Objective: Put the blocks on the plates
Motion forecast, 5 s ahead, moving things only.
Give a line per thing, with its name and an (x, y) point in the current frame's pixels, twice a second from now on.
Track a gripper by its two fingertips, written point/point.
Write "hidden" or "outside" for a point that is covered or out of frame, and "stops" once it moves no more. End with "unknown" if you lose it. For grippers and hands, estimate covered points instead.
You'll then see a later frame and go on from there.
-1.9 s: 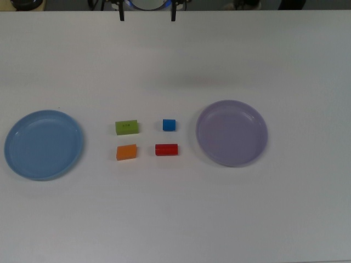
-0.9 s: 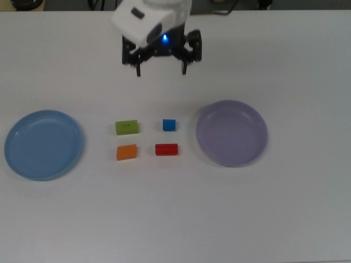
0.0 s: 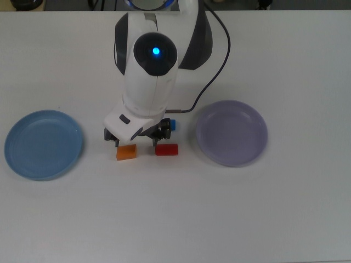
orange block: (127, 152) (127, 152) (126, 154) (123, 156) (78, 147) (57, 157) (55, 162) stops
gripper: (118, 144)/(153, 143) (111, 153)/(144, 153) (112, 155)/(138, 154) (116, 157)/(135, 157) (64, 146)/(86, 149) (48, 160)/(69, 163) (41, 162)/(68, 165) (45, 144)/(83, 149) (97, 120)/(131, 120) (111, 120)/(142, 119) (116, 129)/(140, 127)

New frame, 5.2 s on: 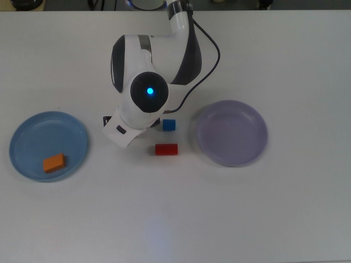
green block: (128, 129) (101, 129) (61, 138) (63, 147) stops
red cylinder block: (167, 150) (167, 150) (167, 150) (167, 150) (167, 150) (167, 150) (167, 150) (167, 151) (178, 151) (216, 142) (214, 135)
gripper: (117, 129)/(139, 128) (92, 129)/(117, 130) (48, 136)/(74, 138) (44, 137)/(78, 140) (76, 143)/(112, 143) (132, 145)/(166, 145) (153, 144)/(185, 144) (155, 148)/(178, 147) (164, 149)/(186, 148) (202, 141)/(224, 138) (206, 132)/(236, 130)

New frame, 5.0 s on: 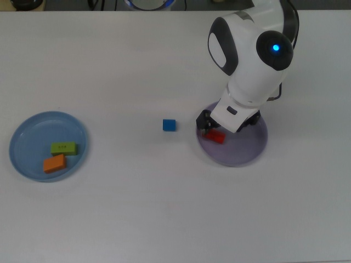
red cylinder block: (214, 135) (218, 127) (220, 122) (221, 121) (221, 121) (220, 122) (219, 123) stops
blue cube: (169, 125) (169, 125) (169, 125) hidden hidden (189, 129) (206, 139) (207, 140) stops
gripper: (206, 132)/(236, 130) (176, 114)/(206, 114) (151, 118)/(181, 119) (155, 126)/(176, 126) (159, 127)/(172, 127) (184, 129)/(199, 129) (198, 140)/(212, 138) (194, 140)/(218, 138) (178, 117)/(214, 116) (147, 67)/(186, 67) (142, 24)/(185, 24)

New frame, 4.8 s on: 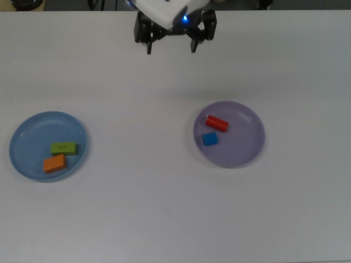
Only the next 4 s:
gripper: (149, 49)/(190, 48) outside outside outside outside outside outside outside outside

